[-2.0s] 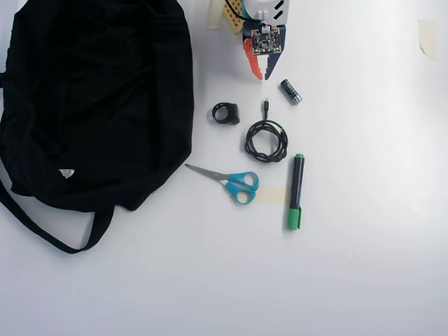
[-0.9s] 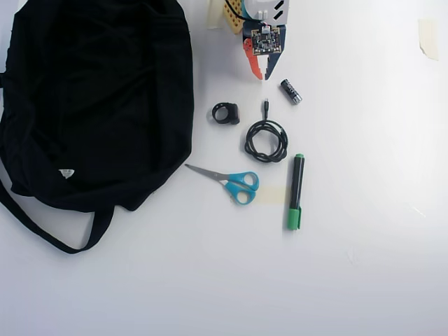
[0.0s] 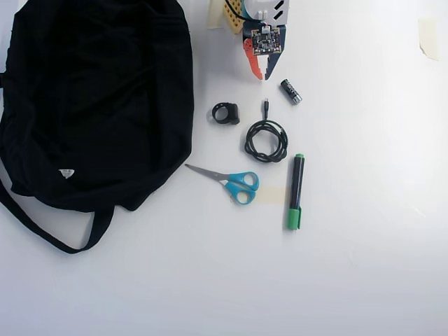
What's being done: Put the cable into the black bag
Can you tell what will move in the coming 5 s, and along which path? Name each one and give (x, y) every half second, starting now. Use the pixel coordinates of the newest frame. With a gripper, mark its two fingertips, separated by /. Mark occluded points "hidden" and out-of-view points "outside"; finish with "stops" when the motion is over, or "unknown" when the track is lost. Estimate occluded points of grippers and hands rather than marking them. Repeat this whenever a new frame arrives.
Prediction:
gripper: (267, 85)/(267, 85) (270, 92)/(270, 92) (288, 112)/(288, 112) (305, 157)/(304, 157) (305, 191)/(305, 191) (292, 193)/(291, 193) (292, 175)/(291, 175) (281, 123)/(281, 123) (285, 101)/(284, 101) (277, 123)/(276, 122) (268, 129)/(250, 121)

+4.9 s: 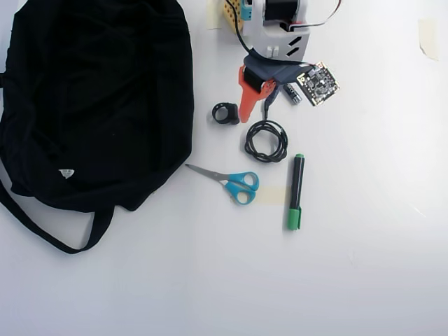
gripper: (272, 127)/(255, 120) (267, 133)/(237, 120) (283, 132)/(248, 122) (307, 135)/(273, 125) (305, 132)/(272, 120) (303, 129)/(271, 118) (302, 138)/(280, 131) (301, 139)/(280, 132) (296, 141)/(275, 132) stops

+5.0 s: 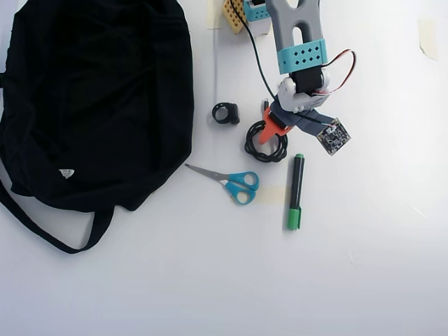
coiled black cable: (266, 138) (270, 133) (272, 129) (273, 129) (276, 129) (283, 128) (277, 120) (243, 109) (208, 88) (157, 61) (125, 70)
gripper: (295, 139)/(274, 131) (295, 139)/(287, 136) (295, 139)/(294, 139) (295, 139)/(294, 139) (299, 140)/(298, 140) (307, 140)/(307, 140) (302, 138)/(301, 137) (267, 136)/(266, 136) (228, 118)/(228, 117) (161, 98)/(161, 97) (83, 80)/(83, 80)

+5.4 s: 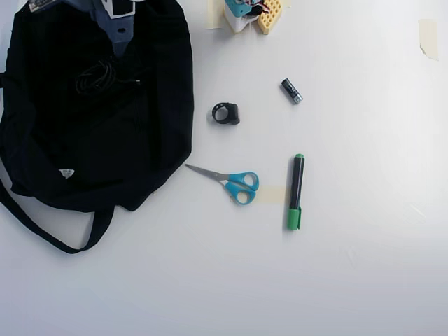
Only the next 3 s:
gripper: (104, 69)/(112, 60) (251, 87)/(251, 87) (269, 83)/(269, 83) stops

